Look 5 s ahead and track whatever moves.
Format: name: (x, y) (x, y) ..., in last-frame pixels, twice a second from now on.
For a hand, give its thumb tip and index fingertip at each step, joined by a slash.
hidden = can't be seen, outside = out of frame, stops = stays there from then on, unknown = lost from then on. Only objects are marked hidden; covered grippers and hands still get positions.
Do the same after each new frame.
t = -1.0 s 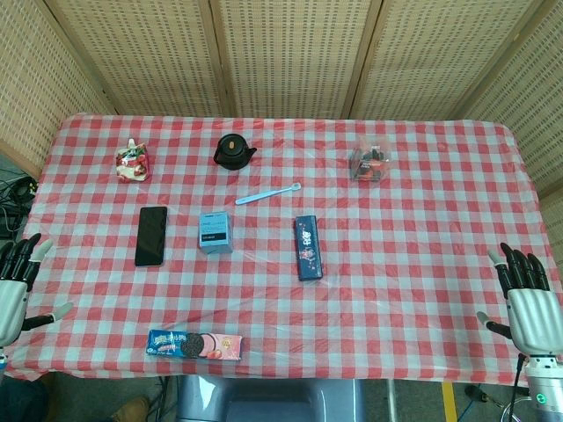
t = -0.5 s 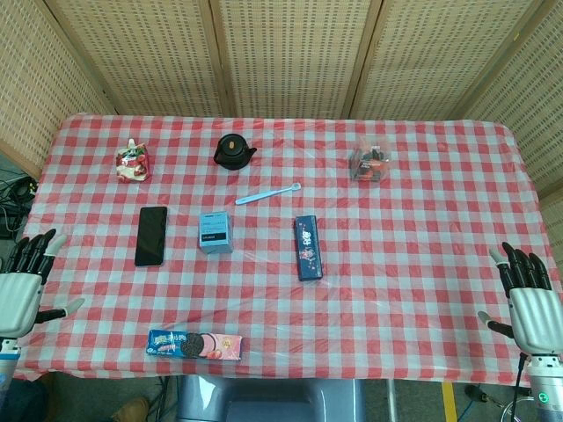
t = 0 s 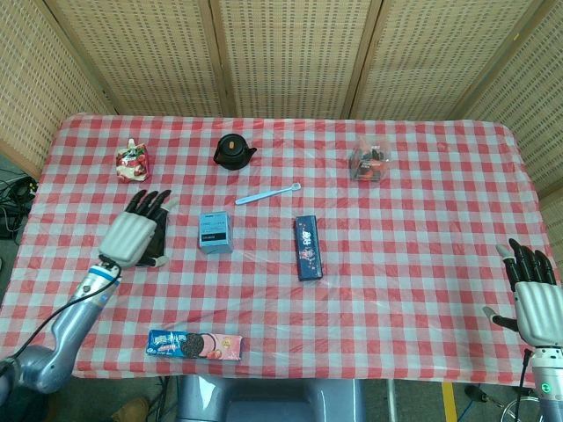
light blue box: (216, 232) (216, 232) (216, 232) (224, 228) (230, 235) (233, 247) (226, 252) (215, 252) (214, 252) (212, 252) (222, 249)
left robot hand: (167, 258)/(177, 199) (208, 255)/(226, 202) (222, 249)/(233, 201) (230, 242)/(233, 206) (231, 246)/(233, 213) (233, 259)/(237, 222) (217, 271)/(224, 214) (198, 279)/(217, 222) (212, 276)/(238, 226) (220, 272)/(234, 241) (231, 266)/(237, 233)

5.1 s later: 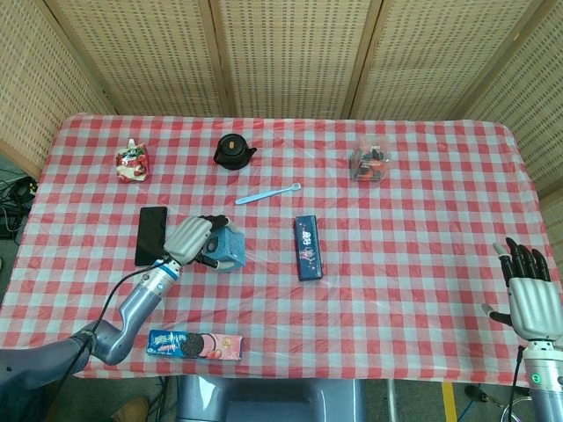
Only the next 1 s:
light blue box: (223, 249) (221, 244) (213, 252)
left robot hand: (233, 265)/(238, 231) (226, 253)/(225, 221) (218, 259)/(215, 207)

